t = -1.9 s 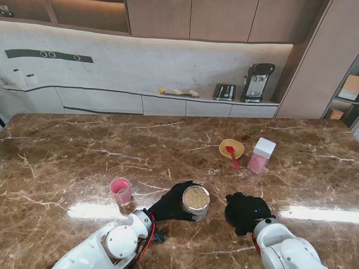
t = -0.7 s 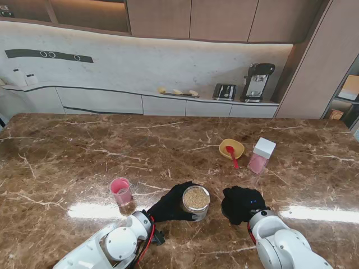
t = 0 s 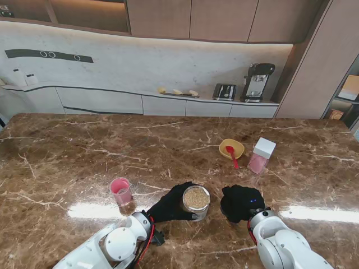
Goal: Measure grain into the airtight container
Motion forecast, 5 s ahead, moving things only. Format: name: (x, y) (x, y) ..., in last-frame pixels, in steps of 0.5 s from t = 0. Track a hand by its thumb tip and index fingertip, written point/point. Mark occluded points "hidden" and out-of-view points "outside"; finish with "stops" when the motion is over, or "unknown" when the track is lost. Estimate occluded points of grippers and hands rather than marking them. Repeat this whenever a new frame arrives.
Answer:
round black lid: (233, 207) (232, 207) (229, 203) (211, 198) (199, 198) (197, 197) (197, 197) (196, 197) stops
right black-gloved robot hand: (233, 221)/(224, 192) (233, 222)/(224, 193) (234, 220)/(221, 188) (217, 216)/(199, 183) (203, 216)/(189, 184) (200, 215)/(185, 184) (200, 215)/(184, 184) (199, 215)/(183, 184) stops

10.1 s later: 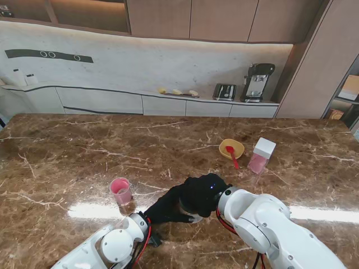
right black-gloved robot hand: (203, 215)/(181, 189) (191, 215)/(178, 182) (198, 218)/(177, 185) (188, 212)/(179, 183) (198, 215)/(179, 186) (190, 212)/(181, 183) (191, 216)/(179, 183) (188, 215)/(183, 183) (196, 215)/(181, 186) (203, 215)/(179, 188) (188, 215)/(183, 183)

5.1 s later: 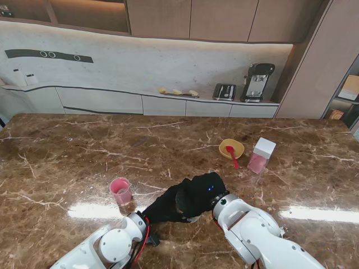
left black-gloved robot hand: (190, 220)/(191, 187) (190, 220)/(191, 187) (190, 220)/(191, 187) (189, 220)/(191, 187) (189, 220)/(191, 187) (189, 221)/(190, 186) (188, 221)/(188, 186) (188, 220)/(188, 186) (188, 221)/(187, 184) (184, 222)/(186, 180) (181, 223)/(185, 176)
right black-gloved robot hand: (185, 215)/(184, 182) (192, 218)/(177, 182) (203, 217)/(178, 188) (185, 212)/(178, 183) (190, 221)/(177, 181) (188, 218)/(176, 183) (186, 216)/(176, 186) (181, 215)/(176, 184) (177, 215)/(172, 181) (177, 215)/(173, 178) (187, 211)/(187, 174)

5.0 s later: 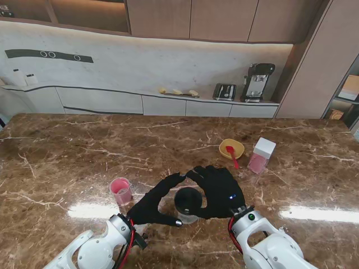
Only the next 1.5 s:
left black-gloved robot hand: (181, 223)/(185, 176) (168, 213)/(173, 172) (156, 208)/(160, 175) (158, 209)/(161, 176)
right black-gloved robot hand: (187, 211)/(187, 174) (203, 205)/(205, 168) (209, 201)/(209, 168) (208, 200)/(208, 166)

